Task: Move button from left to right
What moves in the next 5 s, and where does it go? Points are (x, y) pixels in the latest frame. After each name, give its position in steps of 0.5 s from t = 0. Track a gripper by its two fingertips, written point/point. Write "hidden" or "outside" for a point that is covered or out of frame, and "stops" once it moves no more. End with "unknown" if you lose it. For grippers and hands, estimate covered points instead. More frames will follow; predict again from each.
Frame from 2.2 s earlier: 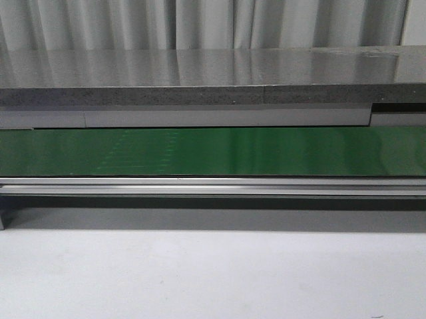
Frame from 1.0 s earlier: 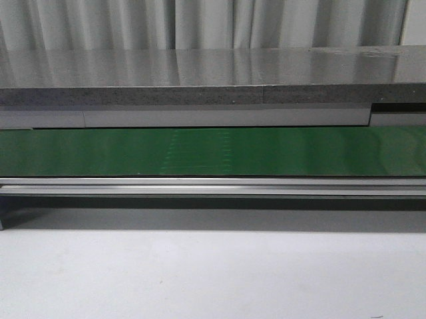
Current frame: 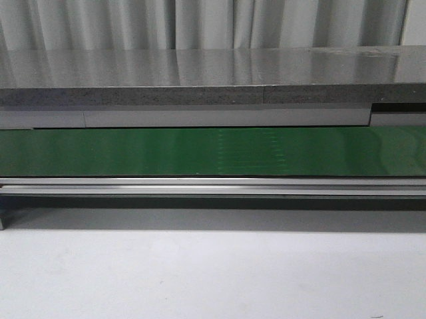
black push button with yellow cap: hidden hidden hidden hidden hidden hidden hidden hidden hidden (5, 139) (20, 143)

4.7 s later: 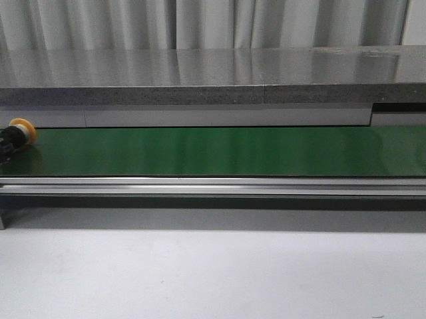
black push button with yellow cap: (8, 142) (28, 144) (55, 144) (82, 144) (111, 144) (141, 144) (170, 144) (198, 144) (227, 144) (255, 144) (284, 143)
robot's right gripper: outside outside outside outside outside outside outside outside outside (398, 88)/outside (299, 105)/(349, 112)

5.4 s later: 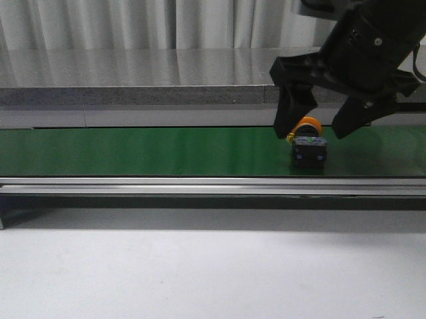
robot's right gripper: (285, 131)/(331, 134) (298, 143)/(328, 142) outside outside outside outside outside outside outside stops

